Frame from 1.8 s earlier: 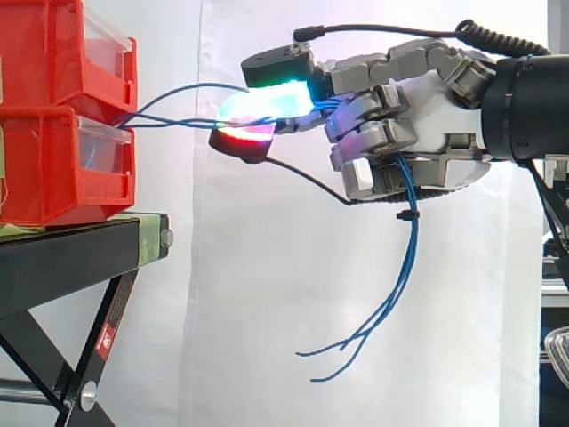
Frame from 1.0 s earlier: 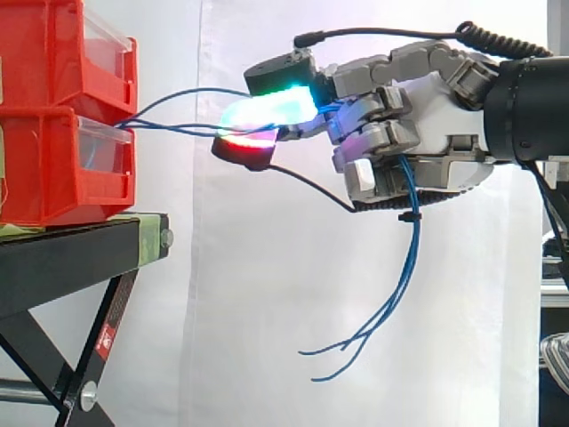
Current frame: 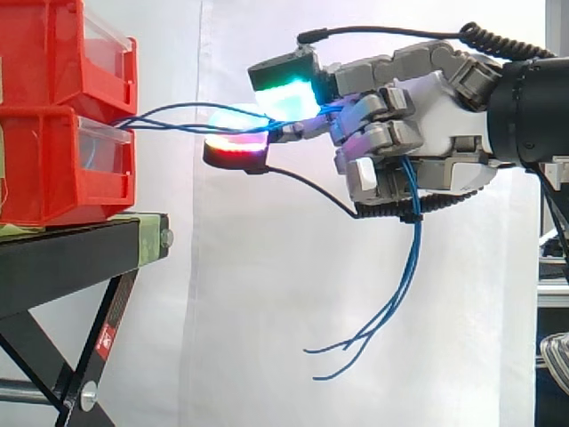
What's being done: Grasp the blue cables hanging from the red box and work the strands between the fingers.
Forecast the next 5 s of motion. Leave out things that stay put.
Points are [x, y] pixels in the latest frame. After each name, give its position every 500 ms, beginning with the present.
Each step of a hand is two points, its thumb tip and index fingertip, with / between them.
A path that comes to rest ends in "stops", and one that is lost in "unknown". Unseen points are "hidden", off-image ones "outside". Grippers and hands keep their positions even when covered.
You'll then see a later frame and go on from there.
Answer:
five-fingered robot hand: [284, 107]/[235, 124] [276, 85]/[244, 122] [276, 95]/[251, 109] [276, 100]/[252, 114] [277, 89]/[253, 116] [279, 68]/[260, 110] [284, 57]/[260, 111] [283, 76]/[262, 125] [278, 84]/[260, 122] [270, 84]/[254, 114] [266, 85]/[247, 113]

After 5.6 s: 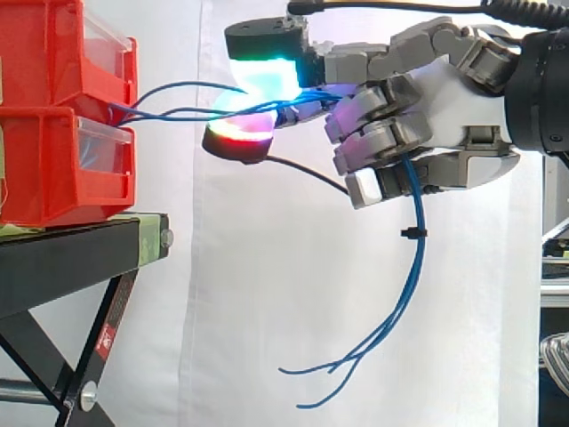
blue cable bundle: [312, 200] [316, 202] [319, 205] [321, 206] [320, 203] [321, 203] [320, 186] [319, 169] [325, 147] [331, 155] [333, 159]
five-fingered robot hand: [261, 85]/[239, 112] [263, 97]/[242, 116] [264, 108]/[245, 120] [260, 112]/[242, 122] [269, 110]/[225, 127] [268, 106]/[223, 128] [267, 76]/[220, 106] [266, 46]/[216, 84] [280, 0]/[230, 51] [289, 0]/[244, 53] [293, 0]/[249, 59]

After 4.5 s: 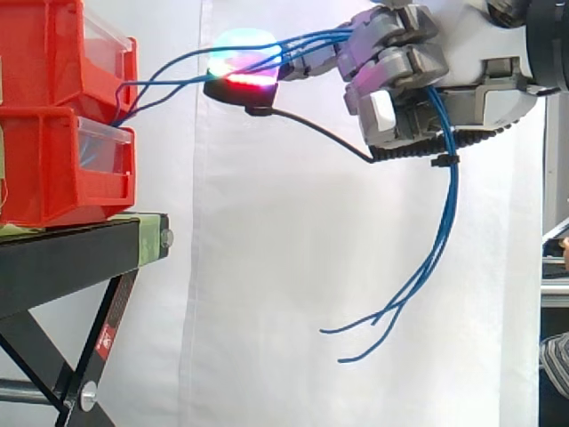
blue cable bundle: [331, 155] [333, 159] [333, 167] [331, 178] [331, 179] [330, 177] [330, 176] [328, 173] [326, 169] [324, 164] [322, 161]
five-fingered robot hand: [289, 0]/[244, 53] [293, 0]/[249, 59] [291, 2]/[252, 71] [283, 13]/[257, 89] [278, 29]/[267, 93] [273, 42]/[272, 84] [272, 58]/[272, 83] [272, 61]/[265, 81] [272, 54]/[256, 76] [272, 46]/[246, 71] [269, 32]/[235, 66]

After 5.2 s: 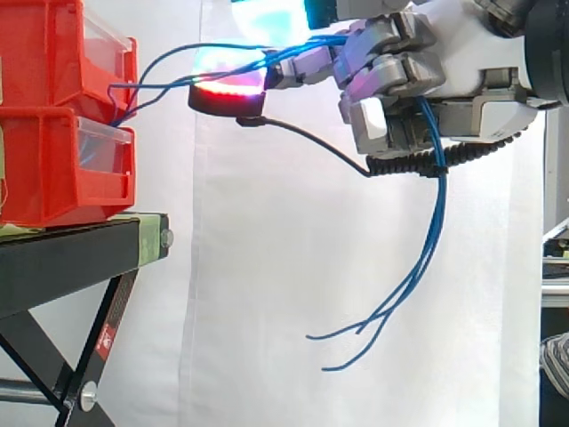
blue cable bundle: [321, 159] [321, 158] [320, 157] [315, 155] [314, 152] [312, 149] [310, 146] [313, 145] [346, 164] [340, 162] [339, 154]
five-fingered robot hand: [268, 24]/[230, 65] [275, 33]/[222, 61] [278, 33]/[236, 50] [270, 26]/[229, 49] [269, 21]/[230, 46] [269, 14]/[231, 42] [278, 0]/[242, 35] [284, 0]/[254, 32] [310, 0]/[290, 70] [303, 4]/[291, 68] [300, 2]/[291, 60]

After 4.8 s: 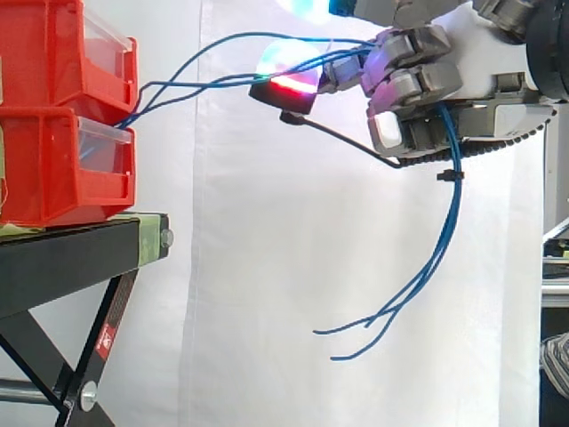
blue cable bundle: [339, 156] [339, 152] [339, 153] [341, 156] [343, 159] [345, 162] [349, 163] [351, 164] [346, 182] [338, 191] [333, 189]
five-fingered robot hand: [300, 0]/[290, 61] [299, 6]/[292, 57] [294, 22]/[290, 63] [292, 32]/[290, 70] [291, 39]/[289, 79] [292, 45]/[291, 84] [299, 51]/[298, 86] [303, 56]/[302, 89] [297, 76]/[296, 108] [288, 80]/[286, 113] [285, 71]/[282, 107]

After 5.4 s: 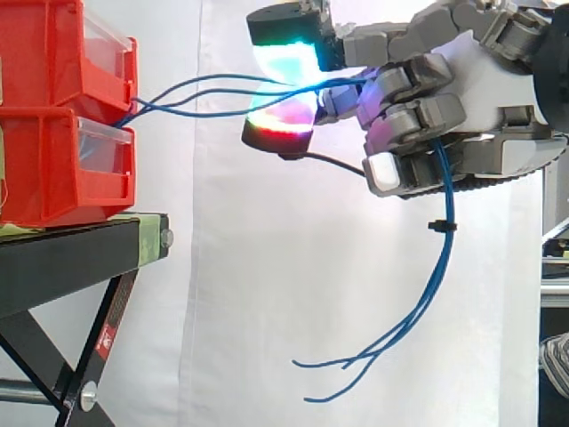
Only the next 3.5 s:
blue cable bundle: [331, 188] [344, 201] [356, 216] [368, 232] stops
five-fingered robot hand: [284, 67]/[281, 104] [292, 89]/[289, 122] [302, 113]/[300, 143] [316, 141]/[315, 168] [318, 147]/[318, 173] stops

